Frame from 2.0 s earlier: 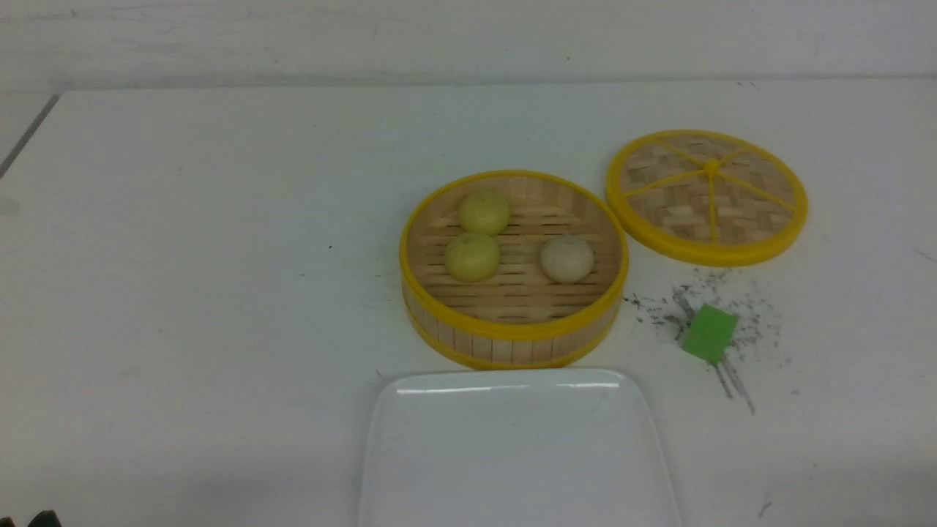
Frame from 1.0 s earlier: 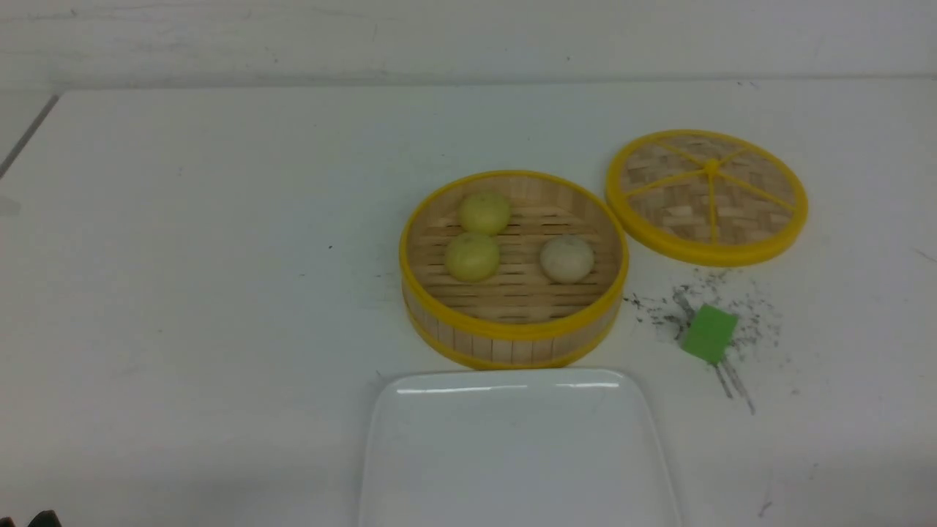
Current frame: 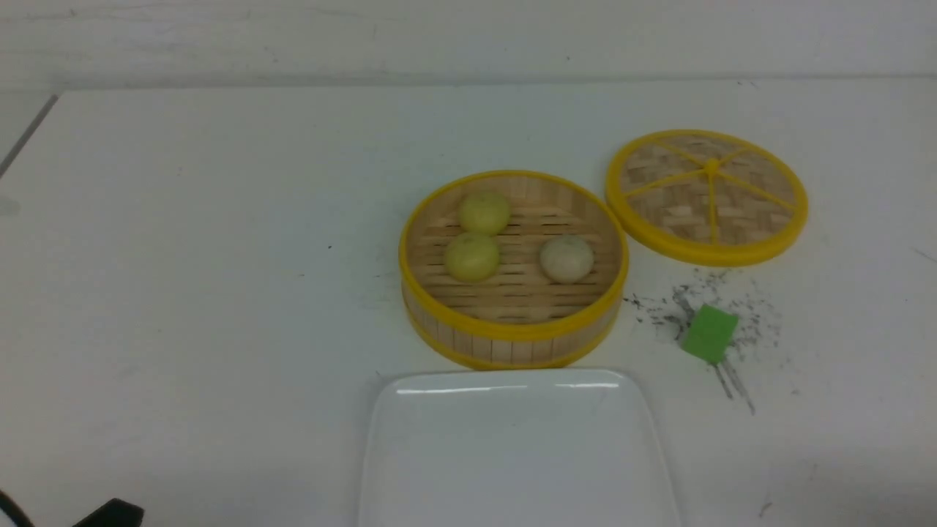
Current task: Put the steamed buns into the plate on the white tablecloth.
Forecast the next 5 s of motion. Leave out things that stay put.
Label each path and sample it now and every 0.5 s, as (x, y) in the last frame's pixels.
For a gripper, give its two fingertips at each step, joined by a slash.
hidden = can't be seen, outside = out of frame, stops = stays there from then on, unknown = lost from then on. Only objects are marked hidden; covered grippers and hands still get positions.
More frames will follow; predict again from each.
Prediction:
white steamed bun: (567, 259) (567, 259) (567, 259) (567, 259) (567, 259) (599, 205) (641, 234) (653, 369) (582, 461) (574, 487) (575, 482)
robot's left gripper: outside/(120, 513) (16, 406)/(16, 406) outside outside outside outside outside/(216, 523) (201, 519)/(215, 513) (197, 504)/(214, 497) (196, 503)/(216, 494) (189, 374)/(220, 357)
robot's right gripper: outside outside (881, 425)/(883, 425) (581, 273)/(608, 270) (540, 233)/(580, 219) (561, 236)/(565, 234) (684, 133)/(688, 132) (624, 340)/(629, 339) (551, 436)/(578, 423) (574, 395)/(612, 373) (821, 323)/(821, 323)

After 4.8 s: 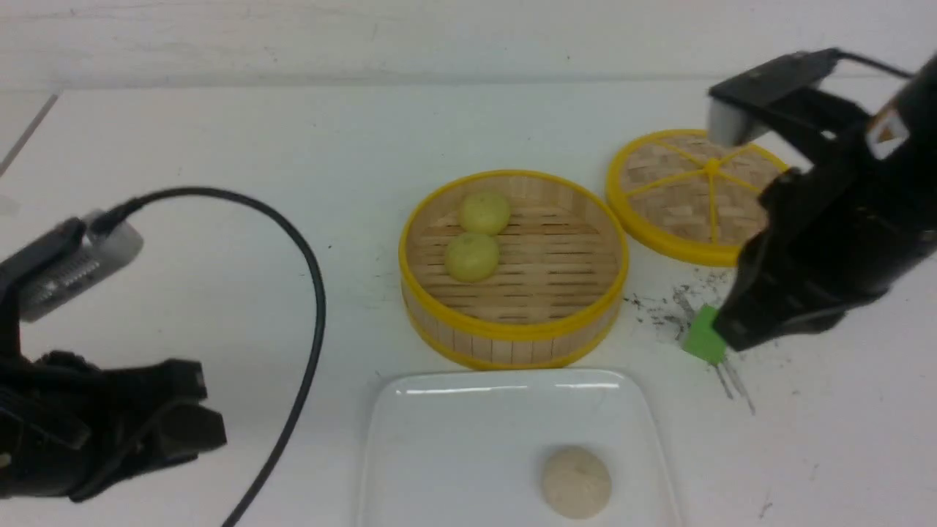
yellow steamed bun: (471, 256) (471, 256) (472, 255) (473, 254) (474, 253) (471, 218) (467, 76) (451, 470) (447, 469) stops
robot's left gripper: (194, 446)/(217, 436) (251, 313)/(286, 285) (469, 241)/(510, 228) (455, 234)/(492, 232) (455, 240)/(484, 240) (474, 197)/(476, 197) (465, 56)/(468, 56) (452, 445)/(456, 447) (442, 417)/(495, 437) (483, 238)/(515, 244) (488, 194)/(497, 194)
robot's right gripper: (696, 312)/(698, 311) outside outside outside outside outside stops

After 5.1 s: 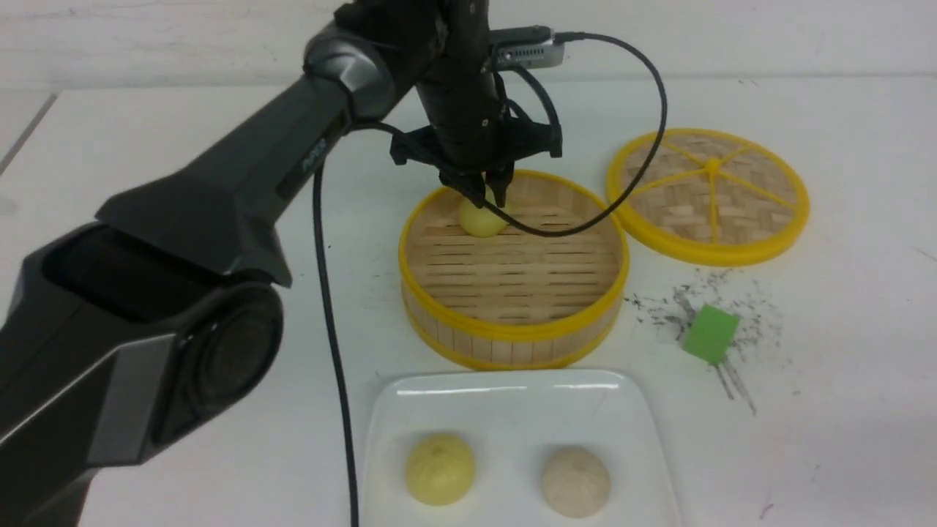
yellow steamed bun: (485, 212) (488, 215) (483, 148) (443, 232) hidden hidden hidden hidden hidden hidden hidden
robot's left gripper: (485, 199)/(503, 199) (459, 207)/(498, 210) (480, 134)/(483, 134) (447, 87)/(451, 87) outside outside (458, 457)/(510, 474) (473, 443)/(474, 443) (472, 441)/(473, 441) (471, 440)/(474, 441) (474, 430)/(478, 432)

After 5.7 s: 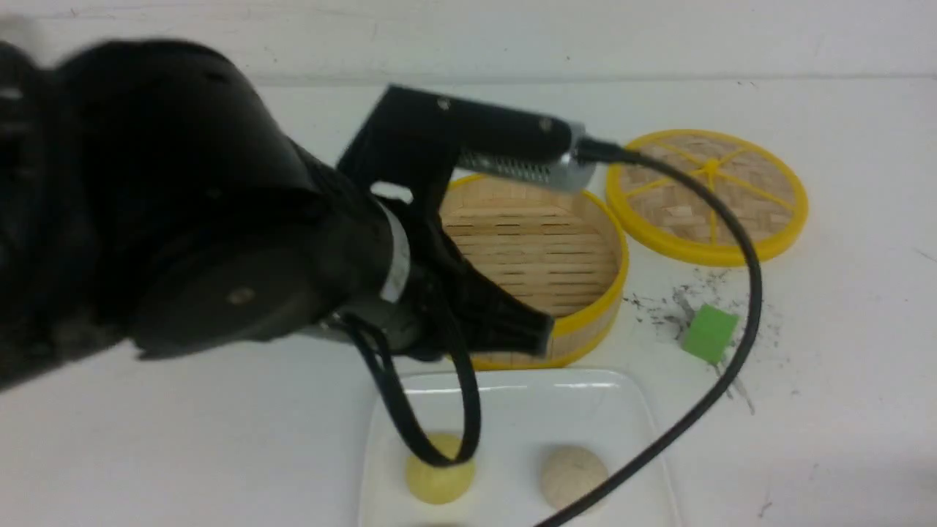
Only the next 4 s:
robot's left gripper: (446, 314)/(452, 315) (166, 320)/(173, 323) (352, 373)/(358, 377) (346, 400)/(353, 405) (113, 458)/(124, 461) (38, 523)/(52, 522) outside stops

